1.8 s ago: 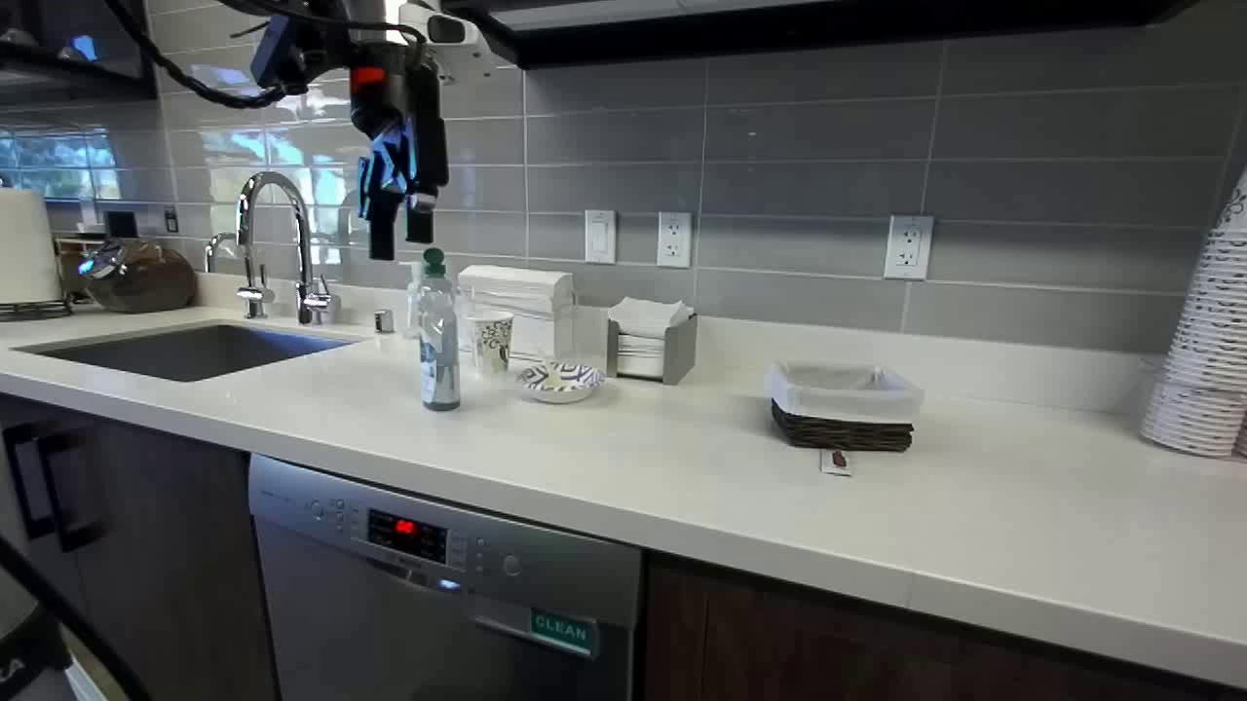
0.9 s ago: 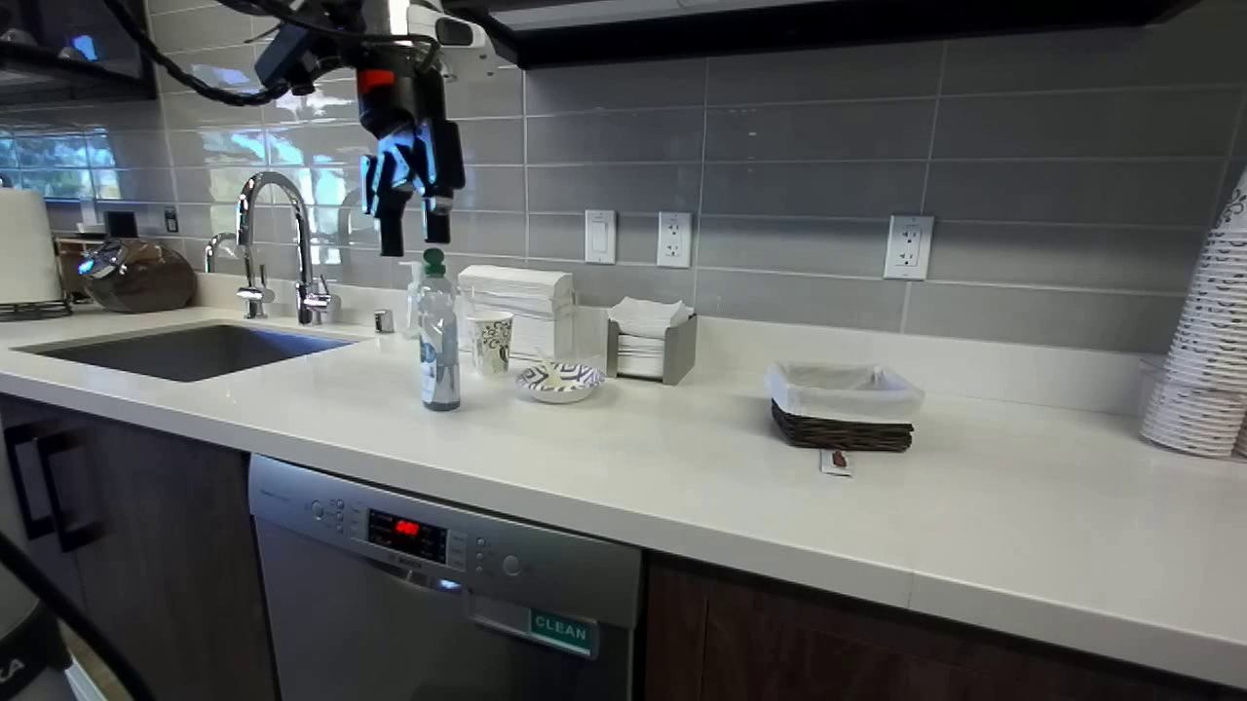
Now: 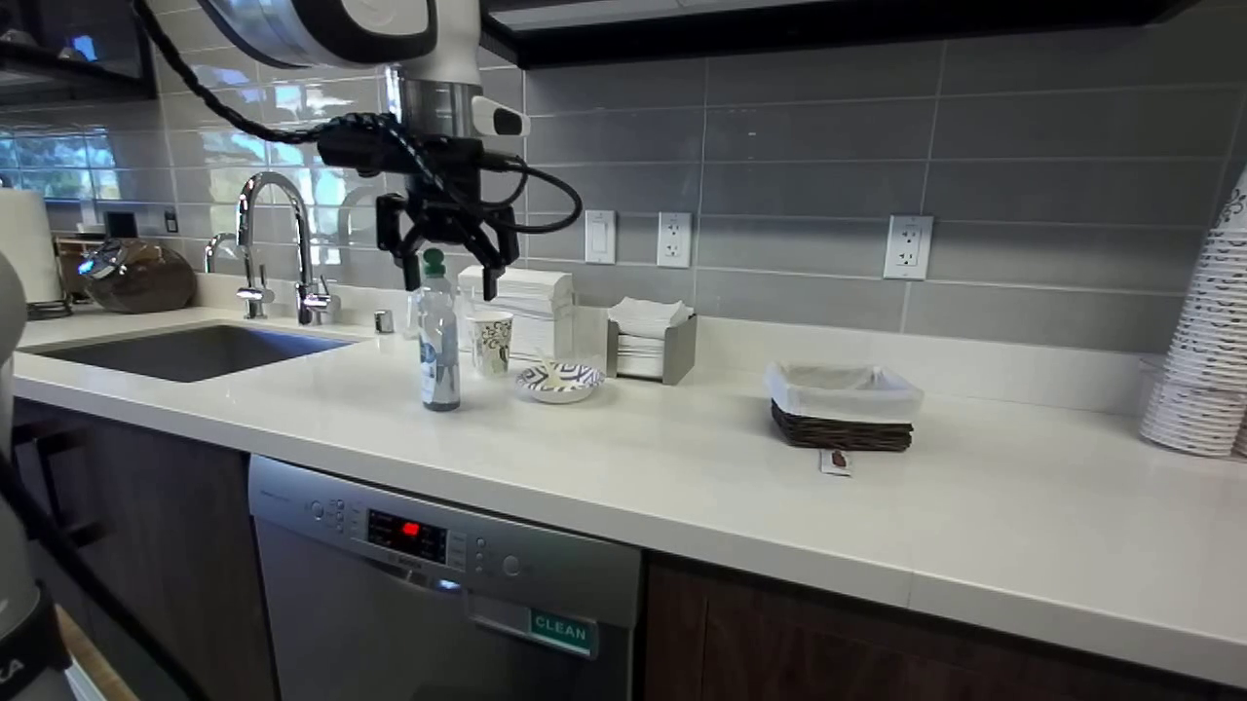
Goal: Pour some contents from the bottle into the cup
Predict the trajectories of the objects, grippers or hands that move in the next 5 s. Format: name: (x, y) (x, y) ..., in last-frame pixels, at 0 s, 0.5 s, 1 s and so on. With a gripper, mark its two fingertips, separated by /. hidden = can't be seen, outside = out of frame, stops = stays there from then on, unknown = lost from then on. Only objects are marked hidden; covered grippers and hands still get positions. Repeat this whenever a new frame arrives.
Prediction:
gripper: (490, 298)/(418, 290) (463, 300)/(389, 297) (464, 298)/(390, 296) (481, 274)/(414, 278) (467, 276)/(402, 275) (432, 267)/(365, 262) (442, 300)/(377, 298) (442, 299)/(376, 297) (438, 300)/(374, 300) (450, 300)/(387, 304) (453, 299)/(394, 302)

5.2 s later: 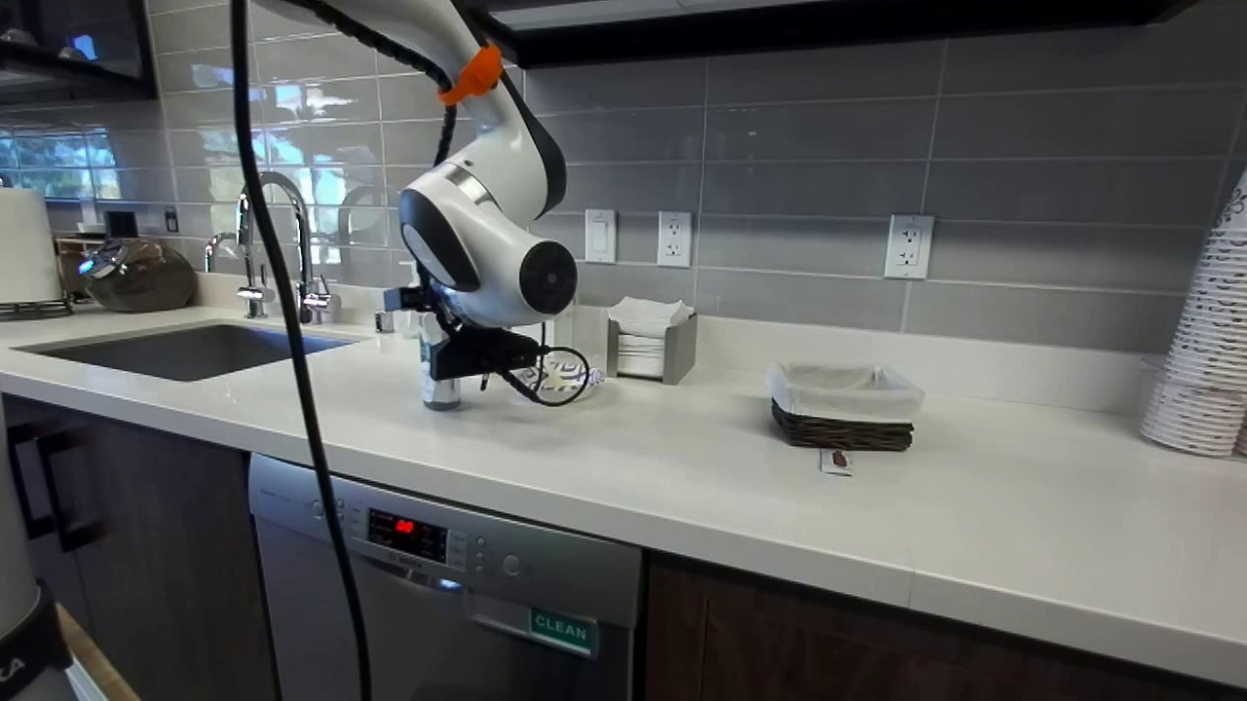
gripper: (455, 302)/(396, 305) (460, 310)/(403, 312) (448, 310)/(405, 311) (441, 309)/(415, 310) (441, 308)/(414, 310) (437, 292)/(409, 296) (456, 291)/(401, 297) (464, 304)/(407, 301) (456, 305)/(400, 298) (439, 308)/(401, 304) (427, 305)/(391, 305)

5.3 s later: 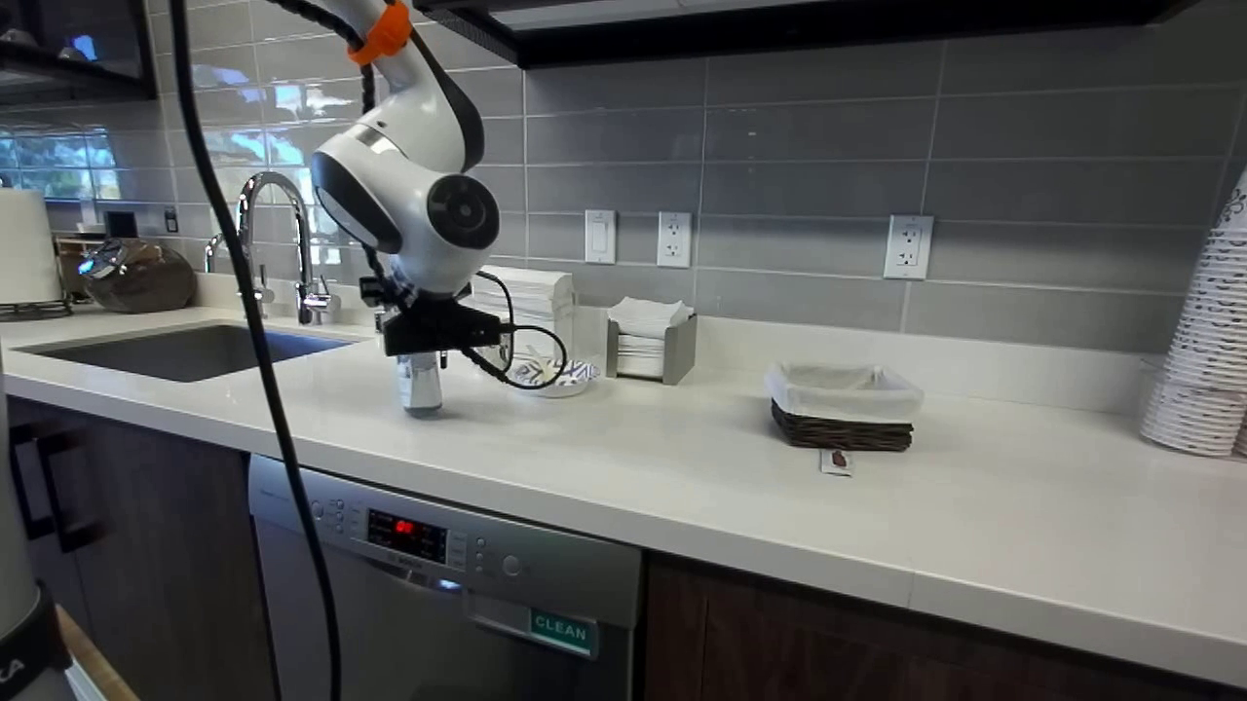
clear plastic bottle with green cap: (415, 343) (427, 318) (464, 302) (454, 301) (444, 300) (438, 311) (435, 329) (426, 331) stops
gripper: (421, 305)/(385, 307) (429, 282)/(395, 288) (465, 269)/(435, 279) (470, 276)/(441, 286) (456, 277)/(425, 283) (451, 272)/(419, 273) (450, 301)/(419, 302) (437, 301)/(401, 304) (443, 297)/(389, 303) (437, 308)/(384, 320) (432, 324)/(380, 338)

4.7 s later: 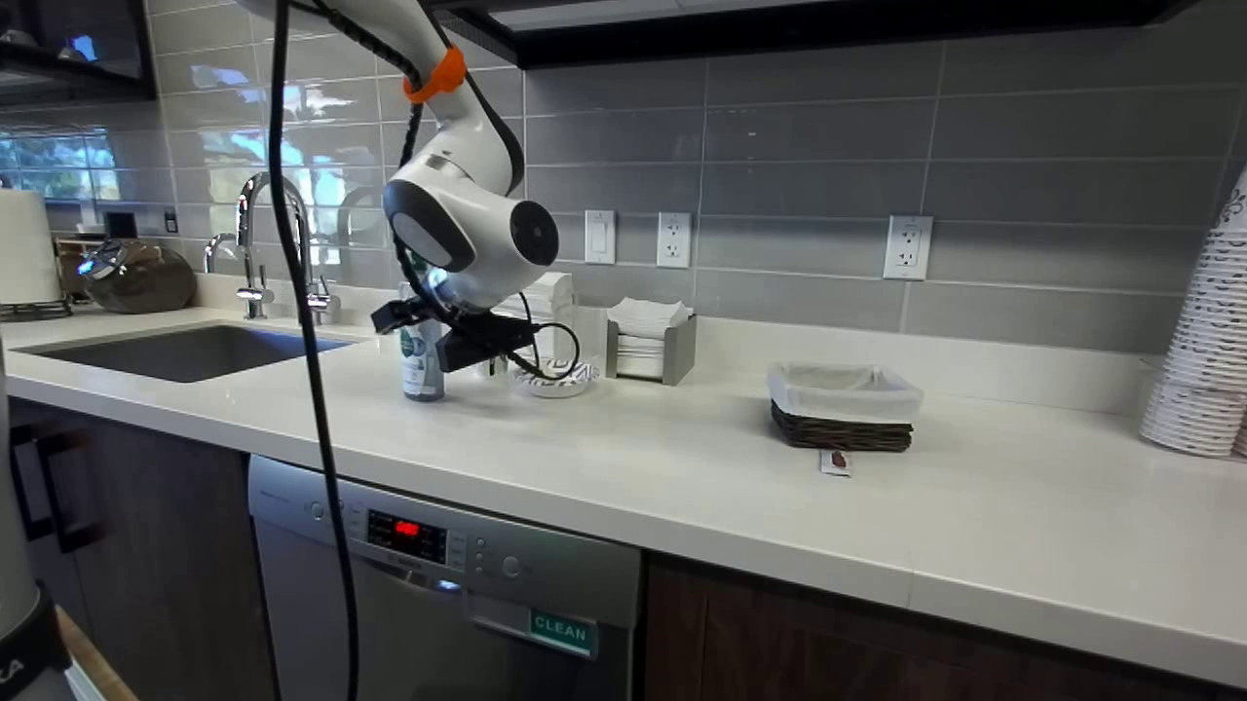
clear plastic bottle with green cap: (421, 331) (415, 331) (415, 331) (416, 330) (416, 327) (413, 323) (411, 319) (423, 306) (439, 293) (457, 280) (503, 280)
gripper: (436, 315)/(383, 329) (434, 325)/(386, 338) (444, 317)/(398, 330) (435, 323)/(394, 333) (427, 330)/(398, 337) (425, 330)/(400, 336) (420, 320)/(393, 324) (424, 309)/(393, 310) (432, 298)/(400, 300) (468, 281)/(437, 283) (509, 279)/(482, 283)

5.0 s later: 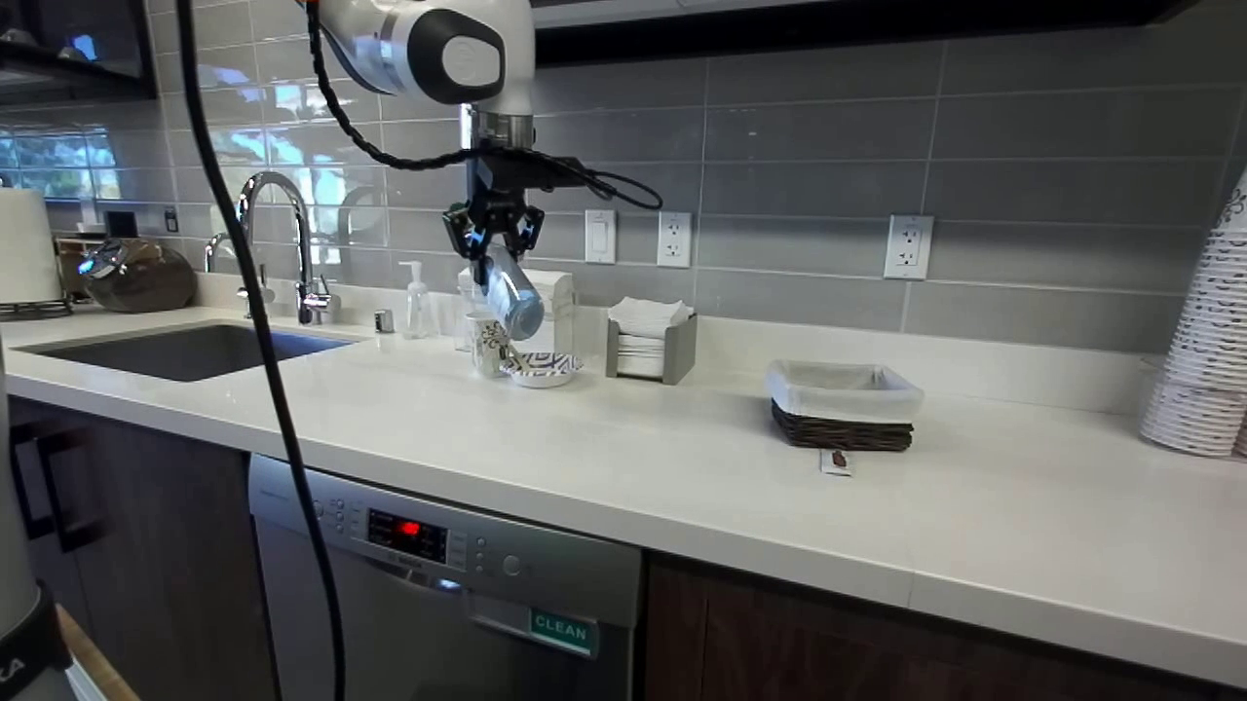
clear plastic bottle with green cap: (503, 280) (513, 286) (519, 286) (526, 273) (529, 278) (535, 281) stops
gripper: (509, 279)/(482, 283) (518, 285)/(491, 291) (522, 287)/(496, 293) (533, 277)/(509, 281) (533, 282)/(510, 285) (541, 285)/(519, 288) stops

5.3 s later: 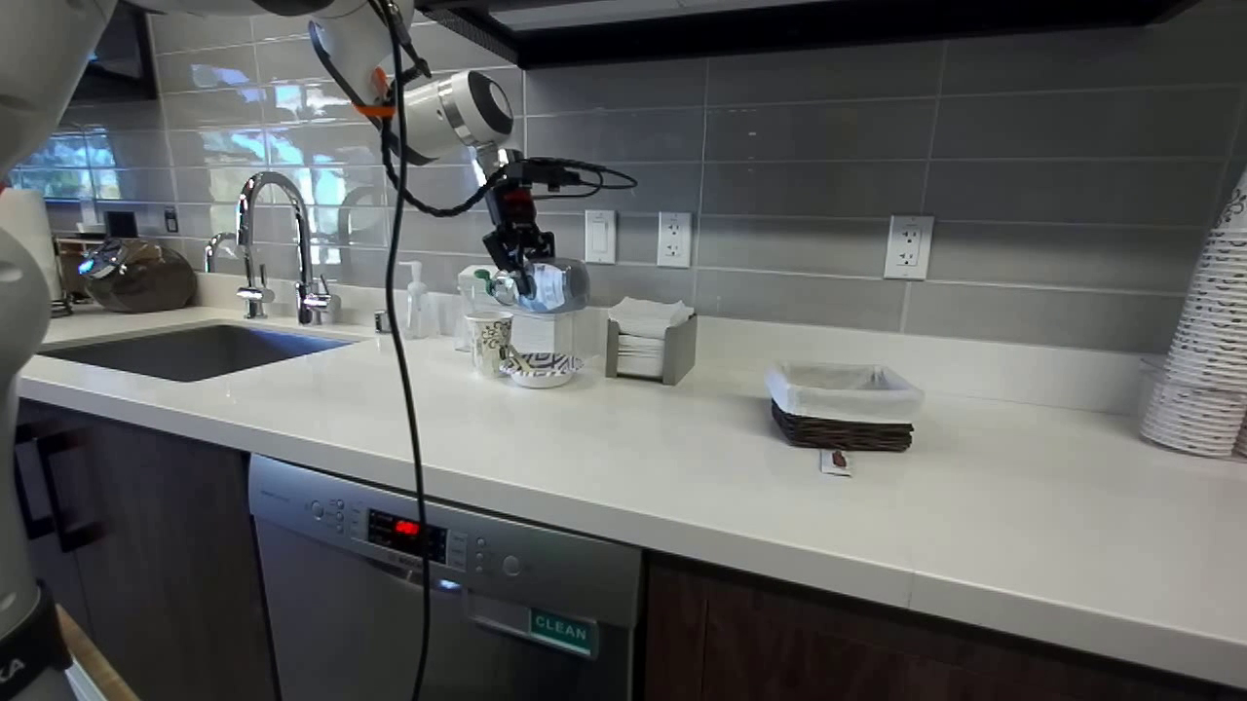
clear plastic bottle with green cap: (540, 288) (540, 290) (535, 287) (539, 297) (536, 302) (517, 288) (487, 266) (456, 242) (427, 226) (410, 252) (394, 278)
gripper: (547, 290)/(529, 292) (549, 293)/(531, 295) (542, 289)/(524, 291) (543, 299)/(525, 302) (538, 300)/(519, 304) (520, 286)/(499, 289) (490, 260)/(469, 266) (443, 227)/(421, 236) (433, 224)/(411, 233) (406, 231)/(382, 238) (398, 286)/(373, 293)

